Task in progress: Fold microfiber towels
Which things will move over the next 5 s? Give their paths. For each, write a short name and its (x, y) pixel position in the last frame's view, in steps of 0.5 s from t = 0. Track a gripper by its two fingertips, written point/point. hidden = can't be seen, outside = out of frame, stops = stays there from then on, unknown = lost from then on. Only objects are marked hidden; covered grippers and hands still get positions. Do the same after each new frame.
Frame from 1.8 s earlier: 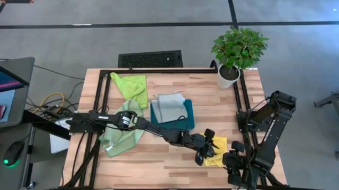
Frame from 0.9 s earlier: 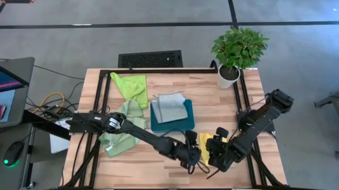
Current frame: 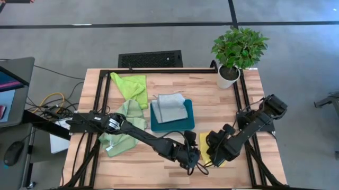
yellow towel: (213, 149) (213, 149) (213, 149) (213, 149) (213, 149) (213, 149) (213, 149) (213, 149) (212, 148) (207, 144) (201, 140)
robot's left gripper: (198, 145)/(197, 150) (198, 145)/(197, 151) (202, 152)/(200, 157) (203, 153)/(201, 158) (205, 154)/(203, 158) (206, 154)/(204, 159) (206, 155)/(204, 160) (206, 155)/(204, 159) (206, 154)/(204, 159) (204, 154)/(204, 154) (197, 142)/(197, 142)
robot's right gripper: (213, 140)/(218, 134) (223, 142)/(228, 136) (223, 153)/(227, 146) stops

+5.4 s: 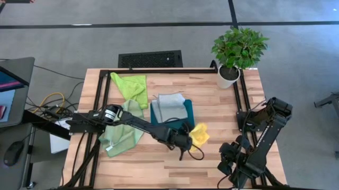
yellow towel: (197, 137) (193, 132) (184, 120) (179, 111) (175, 111) (175, 111) stops
robot's left gripper: (186, 133)/(186, 133) (185, 127)/(185, 127) (176, 114)/(176, 114) (170, 103)/(170, 103) (168, 101)/(168, 102) (168, 101)/(167, 106) (162, 101)/(162, 108) (157, 120)/(159, 126) (145, 144)/(148, 150) (129, 135)/(133, 139) (126, 136)/(130, 139)
robot's right gripper: (222, 154)/(227, 147) (222, 154)/(227, 147) (222, 154)/(227, 147) (221, 154)/(226, 147) (220, 154)/(225, 146) (220, 154)/(225, 146) (218, 151)/(222, 143) (200, 155)/(201, 146) (194, 166)/(192, 157) (193, 166)/(191, 157) (189, 163)/(188, 153)

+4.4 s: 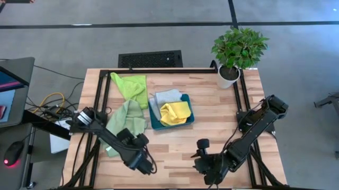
pale green towel: (123, 130) (126, 132) (129, 134) (139, 148) (141, 151) stops
robot's left gripper: (133, 138)/(136, 143) (124, 135)/(128, 139) (135, 142)/(138, 147) (153, 160)/(155, 165) (146, 167)/(147, 173) (138, 180)/(138, 187) (138, 184)/outside (140, 183)/outside stops
robot's right gripper: (193, 166)/(191, 156) (190, 164)/(188, 154) (189, 162)/(187, 152) (189, 162)/(187, 152) (189, 162)/(187, 152) (189, 162)/(187, 152) (187, 161)/(185, 152) (185, 160)/(184, 150) (185, 165)/(184, 155) (183, 166)/(181, 156) (181, 166)/(180, 156)

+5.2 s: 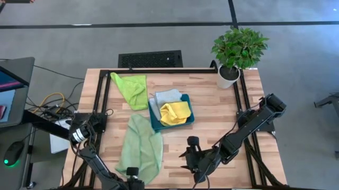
gray towel: (167, 105) (167, 105) (167, 105) (168, 104) (168, 103) (169, 103) (170, 104) (170, 110) (171, 113) stops
robot's right gripper: (181, 166)/(180, 156) (169, 155)/(167, 146) (154, 153)/(151, 145) (150, 143)/(148, 136) (154, 142)/(153, 134) (155, 142)/(154, 134) (161, 144)/(160, 140) (161, 142)/(160, 140) (160, 141)/(160, 140) stops

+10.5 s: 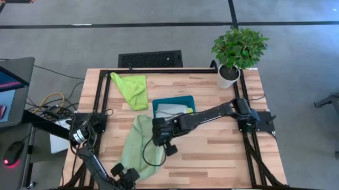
pale green towel: (141, 150) (144, 144) (157, 142) (173, 142) (180, 140) (184, 130) (184, 120) (182, 129) (180, 149) (186, 165) (187, 168)
robot's left gripper: (134, 179)/(134, 179) (130, 168)/(130, 168) (147, 162)/(147, 162) (159, 152)/(159, 152) (163, 134)/(163, 134) (167, 112)/(167, 112) (167, 96)/(167, 96) (162, 114)/(162, 114) (146, 161)/(146, 161) outside (152, 189)/(152, 189)
robot's right gripper: (158, 141)/(158, 141) (158, 128)/(158, 128) (171, 124)/(171, 124) (191, 137)/(191, 136) (205, 133)/(205, 132) (203, 109)/(203, 109) (202, 92)/(202, 92) (203, 109)/(203, 109) (217, 150)/(217, 150) (221, 173)/(221, 172) (217, 169)/(217, 169)

